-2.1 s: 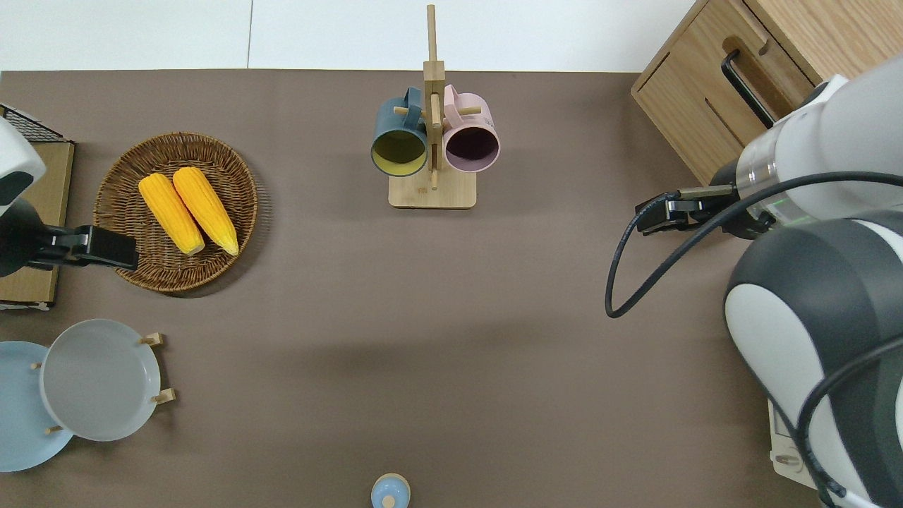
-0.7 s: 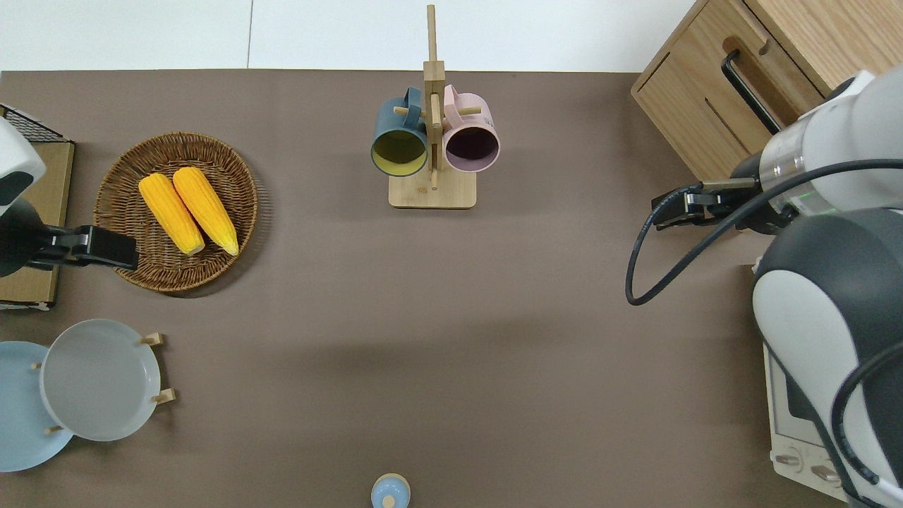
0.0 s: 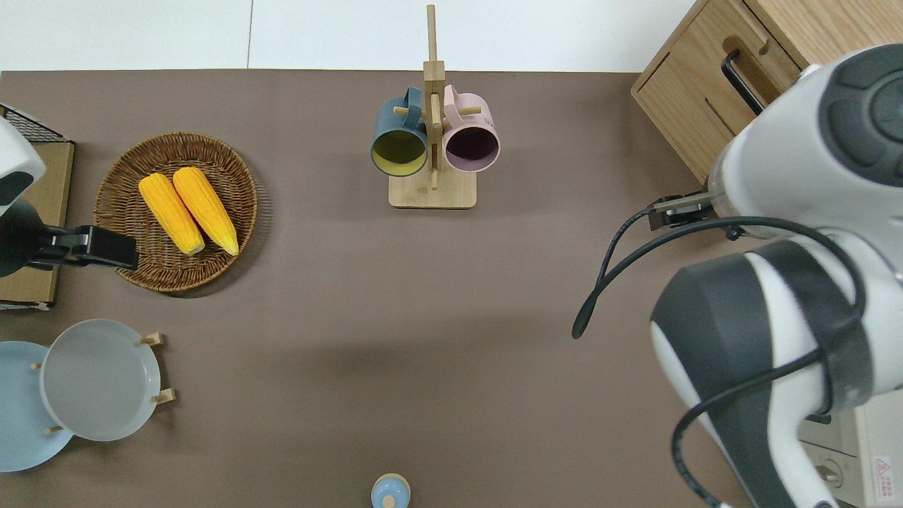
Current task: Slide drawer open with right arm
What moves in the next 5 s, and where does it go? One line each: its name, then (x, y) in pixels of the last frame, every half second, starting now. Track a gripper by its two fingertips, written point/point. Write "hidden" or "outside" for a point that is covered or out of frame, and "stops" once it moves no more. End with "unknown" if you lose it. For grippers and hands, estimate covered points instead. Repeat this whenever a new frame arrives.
robot's right gripper: (759, 204)/(677, 218) (780, 175)/(696, 200) (785, 145)/(708, 180) (774, 117)/(712, 158) (752, 108)/(704, 144) (749, 101)/(708, 132) (771, 89)/(730, 118) (782, 82)/(741, 111) (780, 83)/(764, 95) stops

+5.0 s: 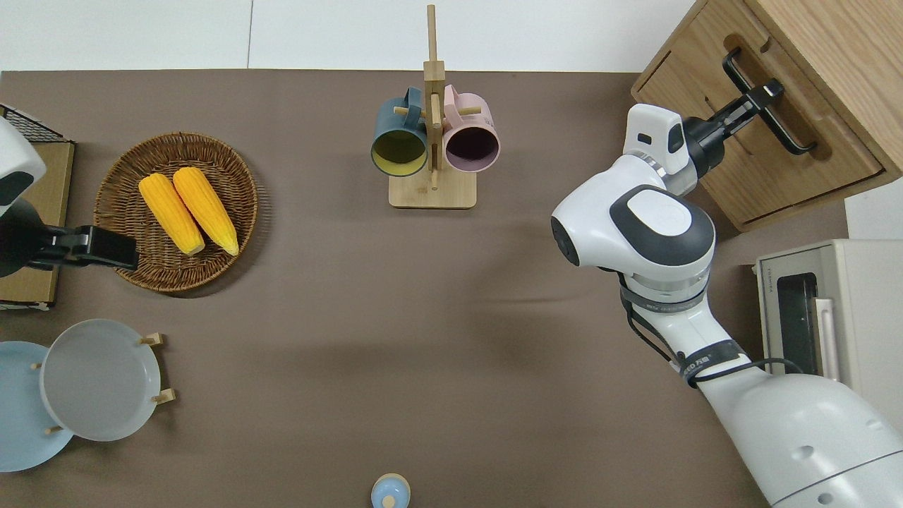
wooden drawer with black handle: (855, 51) (844, 57) (815, 76) (776, 103) (740, 125) (716, 140) stops
small green packet: hidden hidden (772, 124) (735, 152) (700, 174) (676, 190) (674, 194) stops
robot's right gripper: (777, 84)/(766, 92) (749, 93)/(741, 99) (717, 114)/(710, 120) (675, 141)/(669, 146) (632, 168)/(627, 173) (612, 181)/(607, 185) (612, 179)/(604, 187) (607, 174)/(586, 198) (571, 193)/(549, 216) (559, 216)/(522, 240) (609, 219)/(544, 244)

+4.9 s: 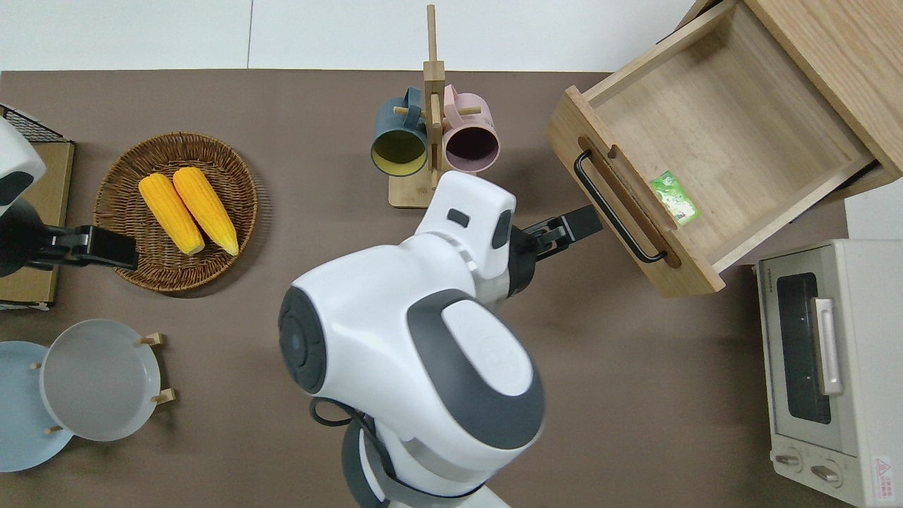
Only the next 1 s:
robot's right gripper: (597, 219)/(536, 244) (683, 230)/(598, 246) (741, 222)/(657, 232)

